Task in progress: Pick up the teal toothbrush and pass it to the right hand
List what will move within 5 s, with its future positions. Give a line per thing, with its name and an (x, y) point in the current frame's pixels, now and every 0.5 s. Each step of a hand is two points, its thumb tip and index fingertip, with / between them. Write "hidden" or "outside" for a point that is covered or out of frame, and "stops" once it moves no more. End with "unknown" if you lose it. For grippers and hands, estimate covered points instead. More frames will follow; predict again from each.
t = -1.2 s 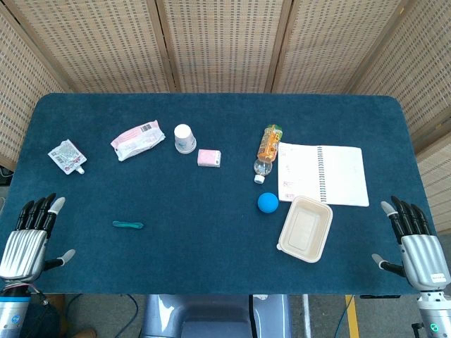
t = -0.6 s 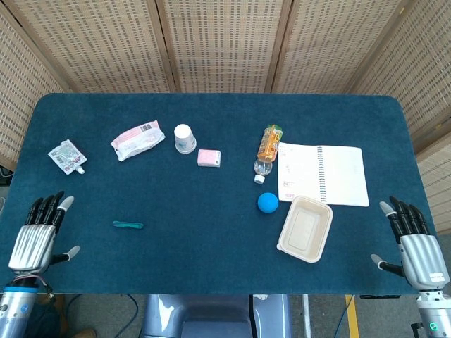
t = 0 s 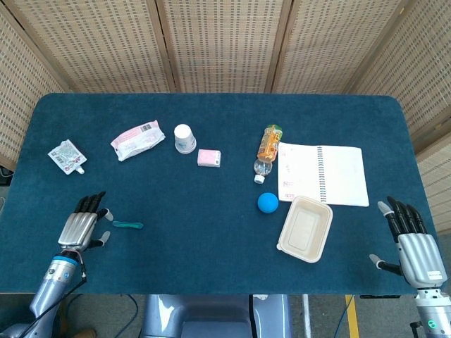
teal putty strip: (128, 225) (128, 225) (128, 225) (128, 225) (128, 225) (127, 223) (139, 215) (189, 207) (234, 205) (251, 207) (256, 207)
left robot hand: (109, 232)/(111, 219) (113, 230)/(115, 219) (117, 229)/(119, 219) (120, 229)/(123, 219) (122, 228)/(123, 221) (121, 226)/(121, 220) (133, 220)/(133, 213) (184, 212)/(185, 206) (230, 209)/(230, 203) (246, 211)/(247, 205) (252, 211)/(252, 205)
right robot hand: (371, 256)/(378, 203) (370, 256)/(377, 203) (369, 257)/(376, 204) (367, 257)/(375, 204) (367, 257)/(374, 204) (366, 257)/(372, 205) (355, 257)/(358, 205) (331, 242)/(328, 198) (302, 226)/(294, 193) (275, 217)/(266, 195) (265, 213)/(256, 196)

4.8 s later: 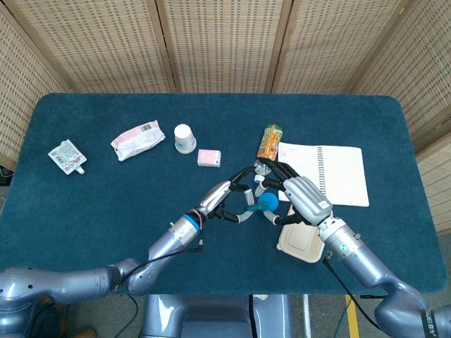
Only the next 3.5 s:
teal putty strip: (256, 207) (256, 207) (256, 208) (257, 208) (257, 207) (257, 205) (256, 199) (280, 203)
left robot hand: (252, 211)/(252, 205) (252, 211)/(252, 205) (252, 212)/(252, 206) (253, 213)/(252, 207) (252, 213)/(252, 206) (248, 209)/(247, 203) (227, 196)/(227, 191) (191, 182)/(189, 178)
right robot hand: (265, 213)/(256, 195) (264, 213)/(256, 198) (262, 213)/(256, 202) (261, 213)/(257, 204) (264, 209)/(257, 203) (268, 208)/(261, 202) (278, 205)/(272, 199) (295, 199)/(288, 195)

